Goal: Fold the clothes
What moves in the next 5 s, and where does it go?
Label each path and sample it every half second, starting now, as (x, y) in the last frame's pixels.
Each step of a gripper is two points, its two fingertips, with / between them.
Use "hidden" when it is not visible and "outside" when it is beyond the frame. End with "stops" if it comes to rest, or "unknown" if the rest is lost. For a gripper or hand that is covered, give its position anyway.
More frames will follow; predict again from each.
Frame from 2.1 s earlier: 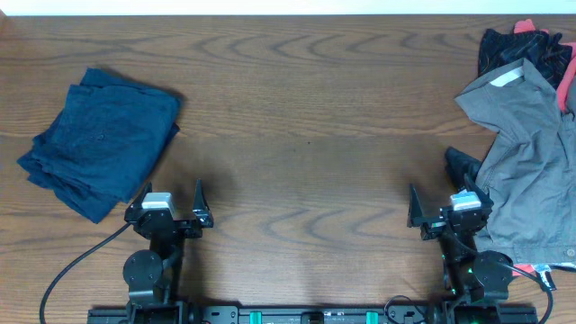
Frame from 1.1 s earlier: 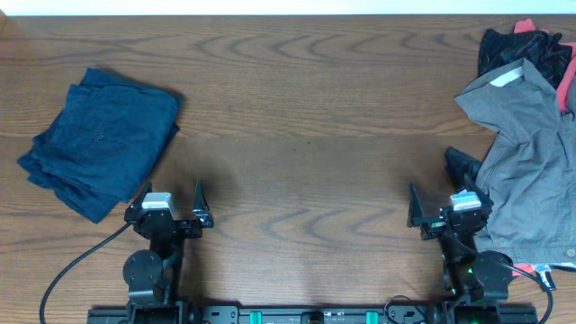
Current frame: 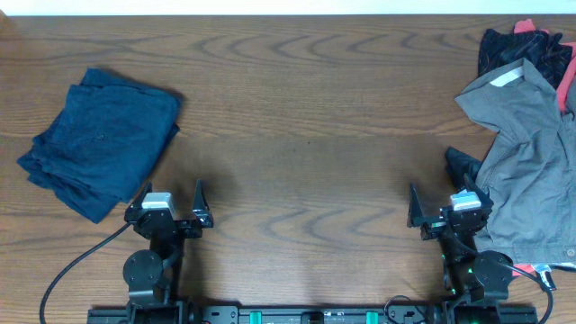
gray shorts: (536, 167) (536, 167) (536, 167) (536, 167) (536, 167) (536, 167) (536, 167) (536, 165) (517, 162) (465, 142) (460, 141)
red printed shirt: (549, 164) (549, 164) (549, 164) (549, 164) (549, 164) (549, 164) (549, 164) (549, 164) (540, 164) (493, 162) (493, 162)
black patterned garment: (513, 135) (513, 135) (513, 135) (513, 135) (513, 135) (513, 135) (513, 135) (513, 135) (509, 131) (491, 121) (491, 121)
robot's left gripper: (151, 184)/(199, 183) (154, 186)/(201, 184) (158, 184)/(204, 179) (157, 175)/(202, 169) (157, 175)/(203, 168) (157, 175)/(203, 168) (157, 174)/(203, 168) (157, 175)/(203, 168) (157, 175)/(203, 168) (157, 171)/(203, 164) (186, 157)/(227, 152)
robot's right gripper: (411, 185)/(462, 175) (410, 185)/(458, 177) (418, 161)/(467, 158) (411, 137)/(456, 136) (449, 119)/(495, 125) (461, 120)/(500, 125) (483, 126)/(513, 129) (502, 118)/(502, 118) (464, 97)/(464, 97) (387, 67)/(409, 66) (439, 108)/(488, 119)

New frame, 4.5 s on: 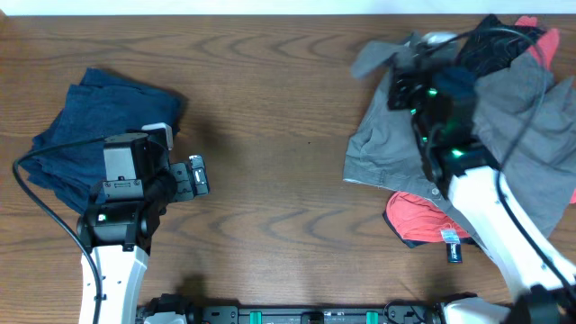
gray shorts: (465, 142) (460, 141) (455, 140) (455, 140) (456, 139) (410, 118) (342, 115) (335, 114) (333, 115) (318, 117) (303, 120)
red printed shirt: (493, 162) (493, 162) (493, 162) (493, 162) (493, 162) (471, 156) stops
robot's left gripper: (157, 171)/(203, 164) (186, 157)/(227, 152) (277, 156)/(312, 154) (342, 169)/(374, 170) (368, 161)/(368, 161) (281, 79)/(281, 78) (197, 94)/(225, 77) (272, 193)/(303, 178) (311, 203)/(331, 196) (307, 219)/(307, 219) (220, 200)/(221, 199)
robot's right gripper: (387, 67)/(409, 66) (439, 108)/(488, 119) (473, 151)/(522, 170) (472, 154)/(522, 173) (472, 155)/(522, 174) (472, 155)/(522, 174) (468, 156)/(517, 174) (463, 155)/(511, 173) (462, 155)/(510, 173) (462, 156)/(510, 173) (466, 163)/(467, 163)

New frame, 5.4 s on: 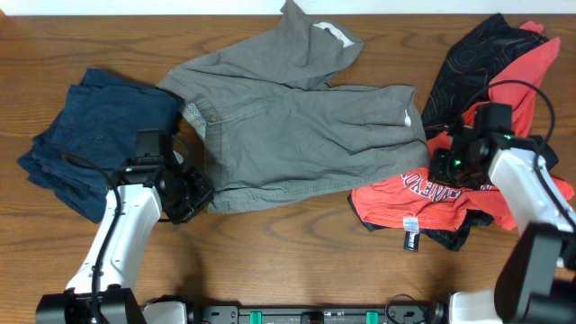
red printed shirt: (468, 155) (473, 146) (538, 151) (542, 158) (542, 158) (542, 158) (548, 156) (558, 153) (559, 157) stops
black patterned garment: (481, 122) (485, 117) (500, 131) (500, 134) (500, 134) (501, 134) (508, 136) (516, 141) (514, 144) stops
robot's left gripper: (210, 199)/(210, 198) (212, 199)/(212, 199) (212, 208)/(213, 207) (212, 218)/(213, 217) (209, 225)/(210, 225) (208, 221)/(209, 220) stops
robot's right gripper: (431, 174)/(431, 174) (433, 164)/(433, 164) (553, 216)/(554, 217) (546, 146)/(552, 151) (493, 112)/(493, 112) (461, 153)/(461, 153) (514, 182)/(514, 182) (513, 139)/(535, 158) (435, 167)/(455, 178) (401, 162)/(421, 171) (410, 174)/(411, 174)

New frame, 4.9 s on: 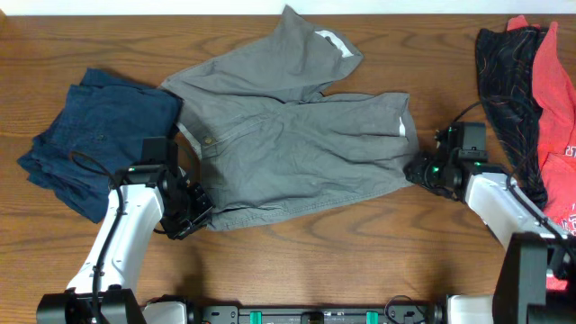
gray shorts: (291, 131) (308, 140) (315, 149) (320, 157) (321, 158) (321, 158) (324, 160) (335, 169) (339, 173) stops
robot's left gripper: (208, 221)/(209, 220) (217, 220)/(218, 219) (219, 241)/(220, 240) (207, 230)/(208, 230) (207, 228)/(208, 228) stops
robot's right gripper: (406, 169)/(416, 174) (450, 186)/(450, 186) (460, 219)/(460, 219) (452, 136)/(469, 145) (402, 113)/(420, 118) (386, 97)/(405, 102) (395, 113)/(395, 113) (454, 95)/(454, 95) (450, 103)/(460, 109) (420, 87)/(440, 92) (410, 86)/(414, 86)

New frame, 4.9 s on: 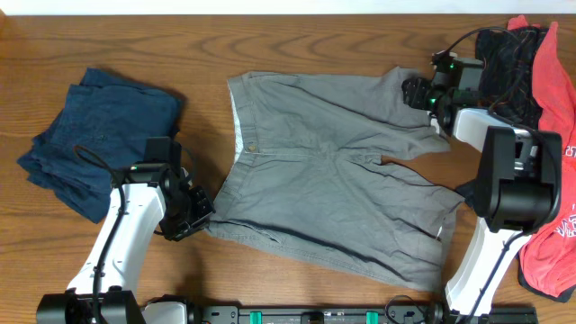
gray shorts: (339, 173) (341, 172) (343, 171) (344, 171) (344, 171) (344, 171) (344, 171) (344, 171) (344, 171) (348, 170) (354, 169)
robot's right gripper: (405, 84)/(422, 87) (435, 70)/(435, 70) (445, 53)/(458, 60) (432, 91)/(442, 95) (425, 92)/(430, 94) (430, 87)/(430, 87) (438, 61)/(443, 63) (421, 82)/(430, 85) (422, 82)/(422, 82) (433, 66)/(433, 66) (469, 40)/(475, 42)

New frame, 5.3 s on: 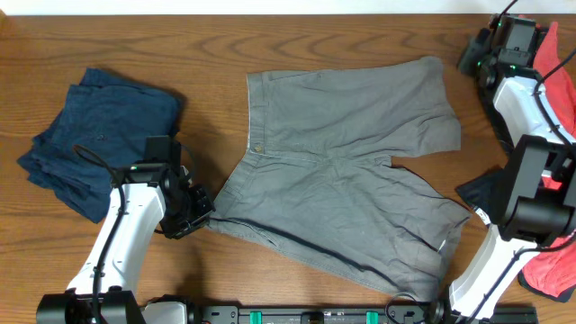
gray shorts: (353, 172) (353, 172) (353, 172) (353, 172) (353, 170) (352, 158) (351, 144) (351, 144) (352, 144) (350, 145) (347, 146)
robot's left gripper: (206, 222)/(206, 222) (204, 221)/(209, 218) (202, 232)/(214, 224) (209, 234)/(221, 225) (207, 238)/(231, 219) (217, 230)/(241, 208) (224, 229)/(248, 207) (230, 240)/(255, 222) (240, 237)/(259, 215) (251, 223)/(252, 222) (249, 230)/(250, 229)
robot's right gripper: (464, 58)/(480, 64) (447, 123)/(488, 147) (443, 171)/(475, 207) (411, 205)/(411, 205) (399, 191)/(399, 191) (397, 146)/(397, 146) (403, 128)/(420, 138) (426, 157)/(463, 187) (430, 174)/(465, 208) (431, 214)/(460, 252) (443, 214)/(464, 254)

